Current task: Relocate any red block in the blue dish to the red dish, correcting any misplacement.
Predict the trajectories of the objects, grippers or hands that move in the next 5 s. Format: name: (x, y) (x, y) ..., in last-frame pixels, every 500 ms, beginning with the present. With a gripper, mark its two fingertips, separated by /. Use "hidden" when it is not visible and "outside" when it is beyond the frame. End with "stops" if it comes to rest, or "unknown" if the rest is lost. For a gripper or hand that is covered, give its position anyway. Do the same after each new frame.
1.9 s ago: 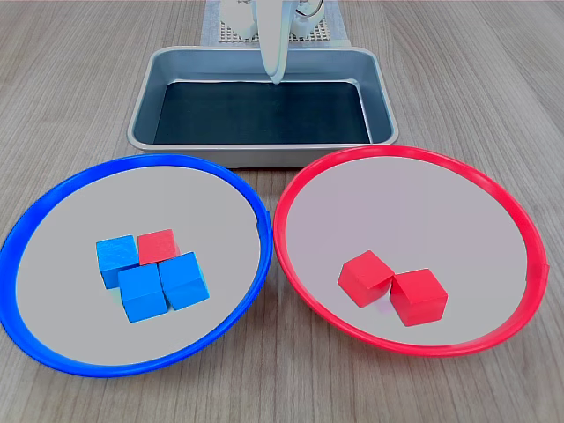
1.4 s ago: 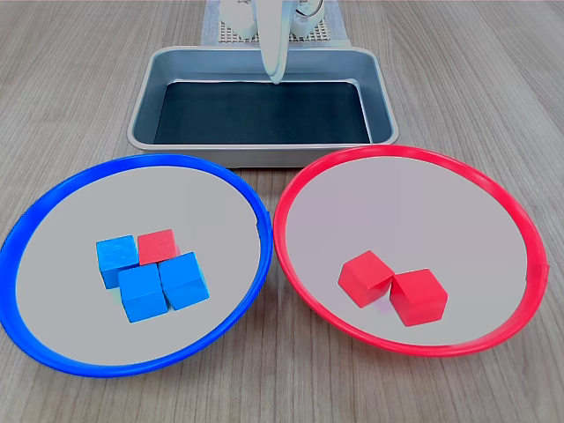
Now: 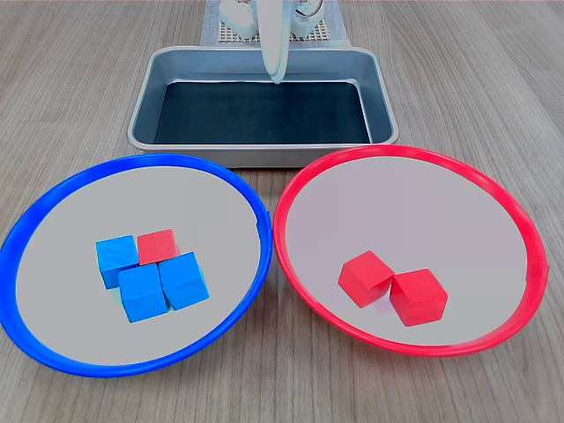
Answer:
blue cube: (118, 261) (118, 261) (118, 261) (118, 261) (118, 261) (118, 261) (118, 261) (118, 261) (118, 261) (116, 263) (113, 276)
white robot gripper: (277, 83)/(273, 75) outside outside (160, 125)/(179, 125) (134, 180)/(174, 180) (142, 202)/(203, 206) (147, 218)/(220, 227) (130, 228)/(203, 242) (116, 234)/(189, 249) (114, 239)/(187, 251) (117, 245)/(180, 253)

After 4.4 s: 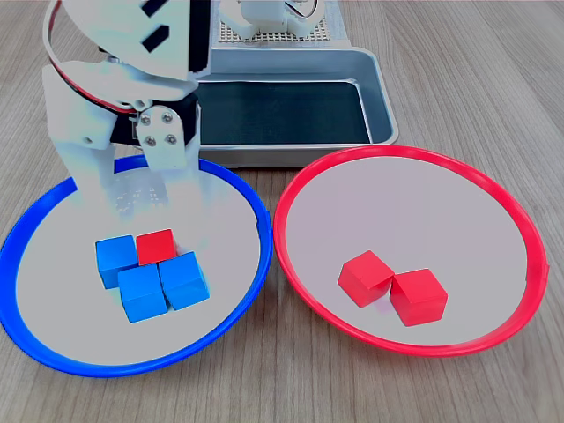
red cube: (157, 252) (152, 255) (146, 257) (151, 254) (167, 231) (238, 204) (345, 183) (372, 217) (389, 238) (402, 244) (404, 245)
blue cube: (117, 261) (114, 274) (110, 286) stops
blue cube: (143, 293) (143, 301) (144, 310) stops
white robot gripper: (114, 238)/(189, 250) (117, 244)/(181, 252) (120, 250)/(174, 255) (131, 246)/(176, 254) (146, 225)/(191, 242) (215, 204)/(265, 221) (320, 189)/(375, 201) (349, 219)/(399, 230) (366, 237)/(414, 246) (371, 240)/(433, 248) (332, 174)/(361, 174)

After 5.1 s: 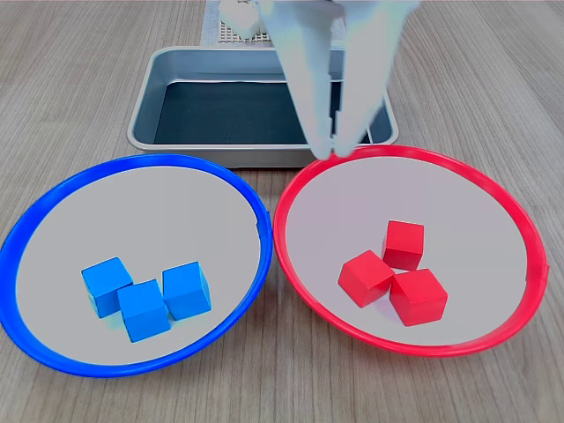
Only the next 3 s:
white robot gripper: (323, 158)/(342, 156) (295, 115)/(304, 110) (268, 73)/(265, 64) (271, 83)/(267, 75) stops

